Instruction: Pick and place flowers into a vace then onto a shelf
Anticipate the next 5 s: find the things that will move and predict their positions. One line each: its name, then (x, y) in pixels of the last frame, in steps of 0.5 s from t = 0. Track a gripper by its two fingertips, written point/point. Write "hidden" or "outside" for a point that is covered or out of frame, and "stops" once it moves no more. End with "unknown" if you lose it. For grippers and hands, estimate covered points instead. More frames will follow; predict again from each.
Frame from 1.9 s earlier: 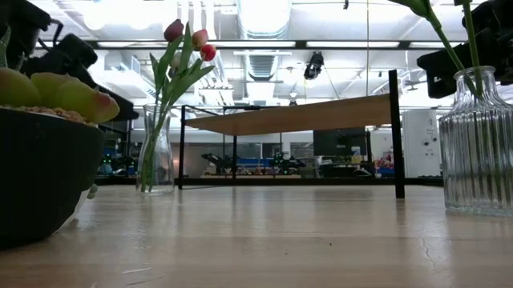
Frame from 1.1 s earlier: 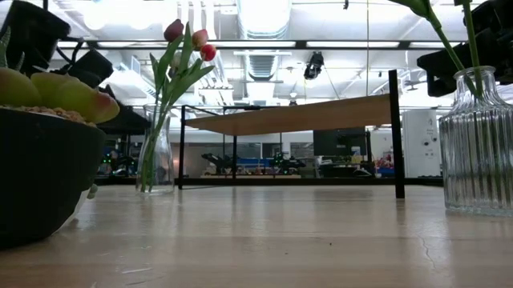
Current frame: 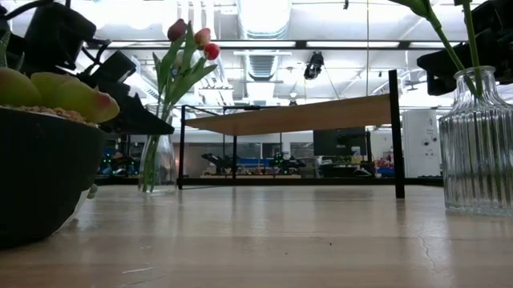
smooth glass vase with tulips: (169, 110) (176, 101) (207, 48) (216, 36) (227, 57) (234, 62) stops
robot's left gripper: (168, 128)/(172, 126) (174, 115)/(178, 112) (212, 57)/(217, 50) (213, 57)/(220, 53) (224, 76)/(232, 73) (232, 78)/(240, 75) (228, 81)/(241, 77) (218, 72)/(232, 64) (199, 50)/(196, 36) (153, 47)/(146, 39) (134, 49)/(133, 47)
robot's right gripper: (419, 62)/(419, 62) (419, 62)/(419, 62) (419, 62)/(419, 62) (419, 62)/(419, 62) (419, 62)/(419, 62) (419, 62)/(419, 62) (419, 62)/(419, 62) (419, 62)/(419, 62) (419, 62)/(419, 62) (419, 62)/(419, 62) (427, 51)/(414, 60)

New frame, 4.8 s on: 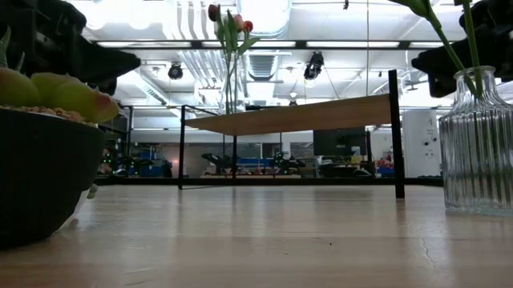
ribbed glass vase with flowers: (482, 136) (482, 136) (482, 136) (482, 136) (481, 136) (477, 136) (470, 136) (468, 135) (469, 134) (471, 133) (465, 113)
robot's right gripper: (418, 59)/(414, 63) outside outside outside/(501, 63) outside/(509, 131) outside/(487, 130) outside/(460, 134) (489, 147)/(431, 152) (471, 144)/(420, 145) (455, 129)/(408, 132) (450, 128)/(411, 131)

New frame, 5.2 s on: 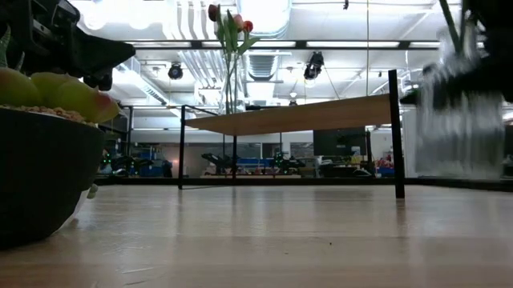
ribbed glass vase with flowers: (460, 99) (357, 24) (331, 43) (331, 61) (332, 70) stops
robot's left gripper: (135, 55)/(134, 54) (135, 56)/(135, 55) (135, 56)/(135, 55) (135, 56)/(135, 55) (135, 56)/(134, 55) (135, 56)/(134, 55) (135, 56)/(134, 55) (133, 71)/(132, 70) (127, 53)/(126, 52) (135, 66)/(135, 65) (134, 71)/(134, 70)
robot's right gripper: (438, 94)/(402, 104) (342, 3)/(334, 24) (312, 46)/(317, 55) (313, 61)/(320, 69) (313, 68)/(321, 75) (315, 60)/(322, 70) (327, 40)/(332, 53) (382, 20)/(371, 44) (400, 41)/(391, 59) (418, 39)/(395, 58) (440, 32)/(432, 36)

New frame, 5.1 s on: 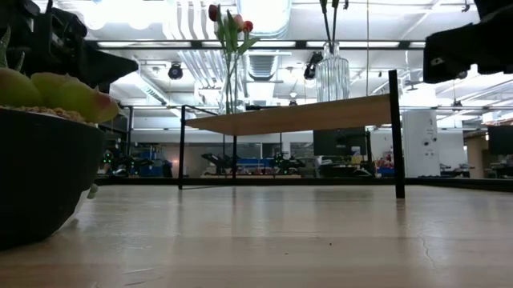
robot's right gripper: (430, 39)/(429, 40) (412, 51)/(412, 51) (417, 60)/(417, 60) (416, 64)/(416, 64) stops

